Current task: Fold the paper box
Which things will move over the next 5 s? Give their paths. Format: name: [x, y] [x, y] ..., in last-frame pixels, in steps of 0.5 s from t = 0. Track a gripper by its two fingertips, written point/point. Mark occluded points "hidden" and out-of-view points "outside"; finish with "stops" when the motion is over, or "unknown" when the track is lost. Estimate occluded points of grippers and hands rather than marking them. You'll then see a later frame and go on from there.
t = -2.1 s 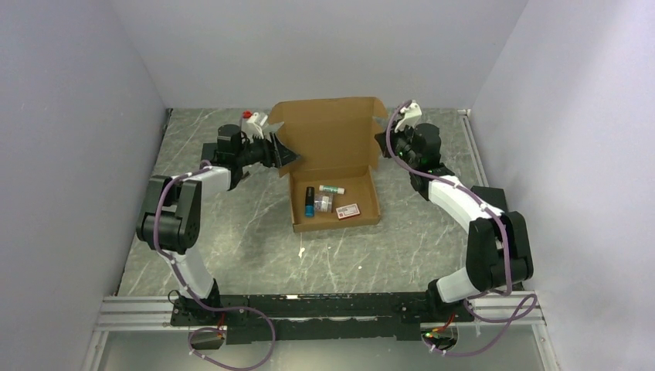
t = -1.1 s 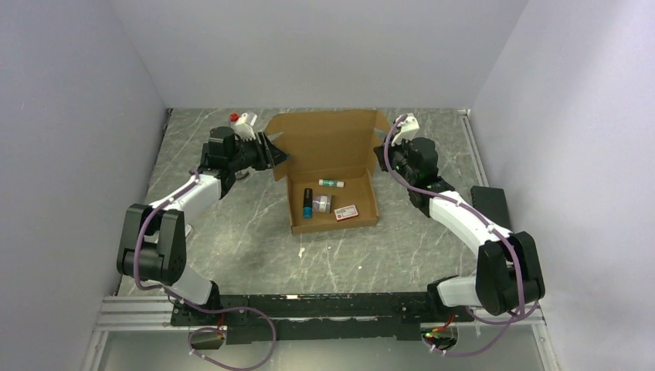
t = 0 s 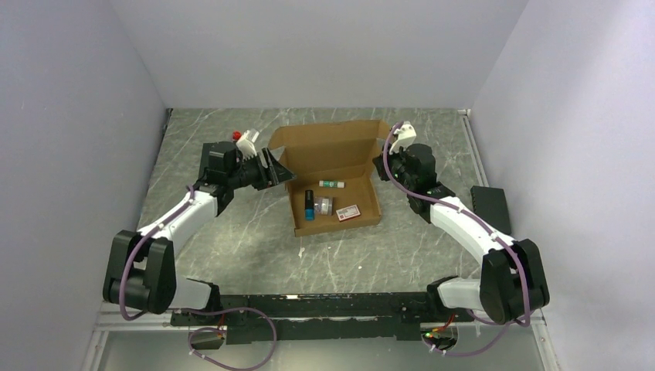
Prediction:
brown cardboard box: [332, 175] [332, 184] [332, 185] [332, 185] [333, 185] [332, 185] [332, 189] [333, 194] stops
robot's left gripper: [285, 179]/[296, 176] [284, 185]/[295, 182] [271, 187]/[282, 186] [268, 200]/[276, 197] [280, 185]/[287, 182] [286, 183]/[293, 180] [287, 184]/[294, 181] [270, 189]/[281, 185] [254, 183]/[274, 176] [250, 164]/[269, 157] [259, 162]/[273, 151]
robot's right gripper: [373, 159]/[375, 159] [373, 166]/[375, 165] [374, 166]/[375, 166] [374, 166]/[375, 166] [373, 167]/[374, 166] [371, 165]/[372, 165] [371, 168]/[372, 167] [372, 176]/[374, 175] [373, 182]/[378, 179] [384, 197]/[391, 189] [393, 212]/[399, 200]

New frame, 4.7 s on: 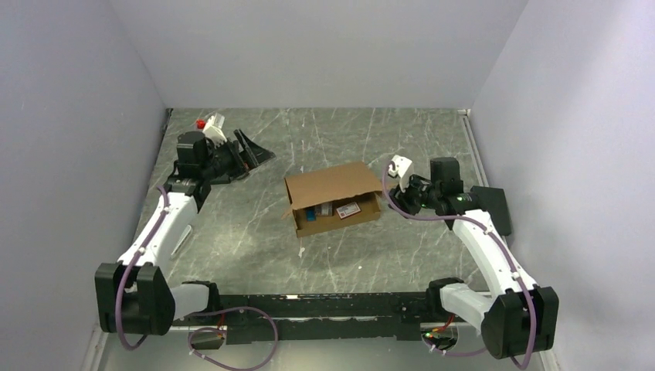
robot's left gripper: [256, 163]/[273, 154] [270, 161]/[282, 152] [307, 184]/[314, 183] [309, 198]/[316, 198] [309, 199]/[316, 198] [307, 193]/[318, 192] [278, 187]/[297, 183] [254, 189]/[275, 180] [261, 203]/[279, 192] [275, 207]/[289, 195] [281, 218]/[295, 205]
robot's right gripper: [390, 205]/[396, 194] [391, 219]/[395, 205] [392, 226]/[394, 212] [390, 211]/[392, 201] [373, 205]/[375, 204] [372, 208]/[375, 203] [375, 198]/[385, 189] [371, 182]/[387, 167] [371, 189]/[385, 180] [371, 193]/[383, 191] [370, 195]/[378, 196]

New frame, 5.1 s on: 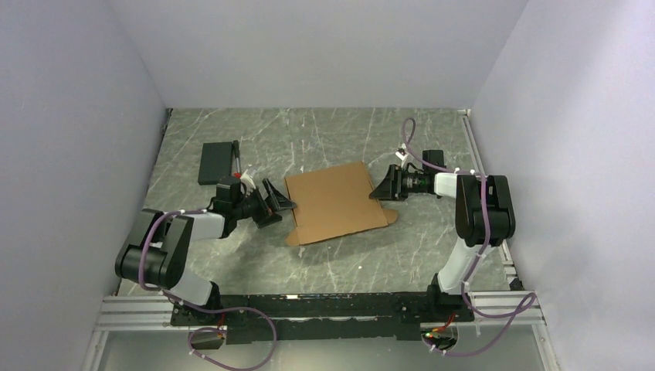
brown cardboard box: [337, 204] [337, 204] [337, 203] [338, 203] [338, 201] [338, 197] [337, 191] [337, 188] [339, 185] [341, 182] [343, 179]
robot's left gripper: [282, 217]/[295, 205] [284, 216]/[296, 203] [288, 215]/[298, 202] [294, 215]/[302, 200] [297, 213]/[302, 202] [297, 208]/[303, 197] [298, 204]/[304, 190] [300, 203]/[304, 188] [302, 200]/[305, 184] [305, 197]/[306, 181] [305, 197]/[307, 174]
robot's right gripper: [370, 195]/[376, 197] [372, 195]/[375, 197] [373, 194]/[375, 196] [374, 194]/[376, 196] [374, 193]/[377, 196] [382, 178]/[394, 174] [364, 210]/[364, 178] [354, 226]/[349, 195] [348, 214]/[346, 184] [348, 200]/[349, 179] [349, 197]/[350, 180]

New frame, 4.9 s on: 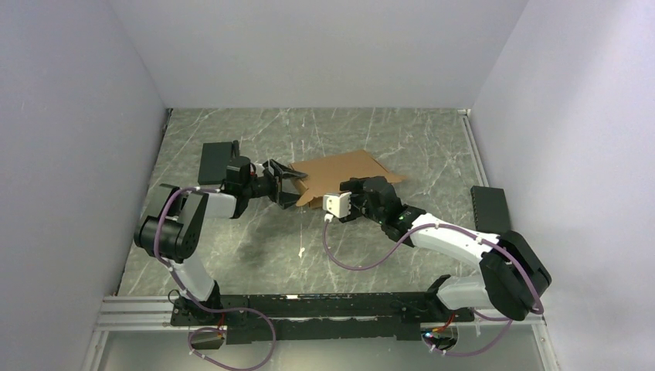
brown cardboard box: [342, 180] [346, 174] [347, 165] [346, 159] [340, 170] [333, 181] [332, 189] [334, 199] stops
robot's left gripper: [306, 196]/[307, 176] [295, 195]/[299, 172] [276, 184]/[286, 165] [274, 189]/[286, 171] [274, 189]/[285, 172] [272, 191]/[285, 175] [270, 200]/[286, 186] [278, 204]/[298, 192] [280, 208]/[301, 198] [278, 210]/[300, 201] [275, 201]/[298, 192]
robot's right gripper: [349, 197]/[350, 180] [352, 192]/[355, 175] [357, 180]/[364, 163] [354, 168]/[364, 153] [347, 169]/[354, 165] [346, 176]/[349, 179] [345, 181]/[348, 187] [346, 190]/[349, 197] [346, 195]/[353, 202] [349, 191]/[361, 194] [364, 181]/[375, 178]

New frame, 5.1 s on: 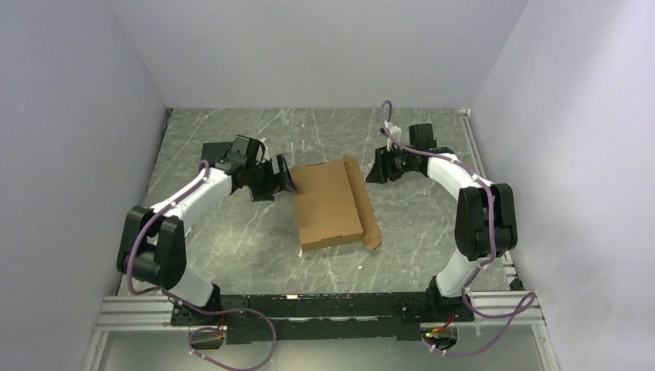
robot's left gripper: [275, 198]/[296, 190] [280, 204]/[284, 203] [288, 200]/[292, 199] [295, 175]/[298, 173] [263, 164]/[269, 162] [248, 165]/[272, 160] [265, 189]/[284, 181] [272, 195]/[291, 187] [277, 201]/[297, 195] [279, 205]/[299, 199] [279, 208]/[299, 202]
robot's right gripper: [367, 180]/[373, 177] [360, 196]/[361, 195] [354, 204]/[354, 203] [352, 205]/[353, 204] [366, 192]/[370, 187] [370, 240]/[367, 215] [361, 255]/[353, 235] [358, 254]/[351, 241] [357, 253]/[352, 244] [355, 247]/[353, 243] [355, 238]/[355, 237]

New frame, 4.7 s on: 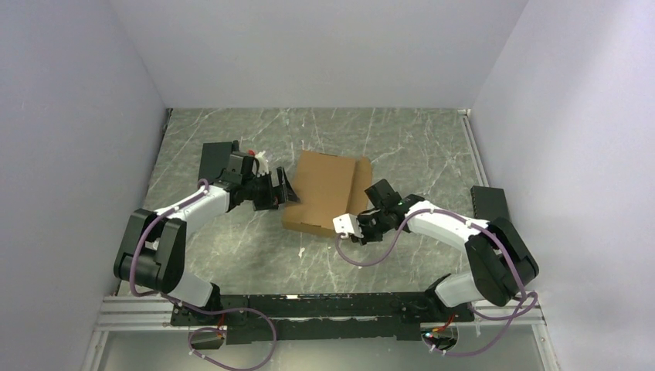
robot's left gripper: [279, 206]/[299, 200] [280, 208]/[300, 202] [283, 210]/[302, 205] [283, 211]/[303, 206] [285, 210]/[304, 206] [286, 210]/[305, 205] [286, 210]/[305, 205] [287, 210]/[307, 206] [287, 205]/[307, 201] [278, 184]/[298, 178] [286, 173]/[303, 166]
robot's right gripper: [355, 240]/[355, 239] [354, 237]/[354, 236] [352, 233]/[352, 233] [350, 231]/[350, 231] [348, 231]/[348, 231] [342, 230]/[342, 230] [342, 232]/[342, 229] [344, 229]/[345, 222] [356, 210]/[358, 202] [376, 170]/[383, 160] [366, 151]/[374, 143]

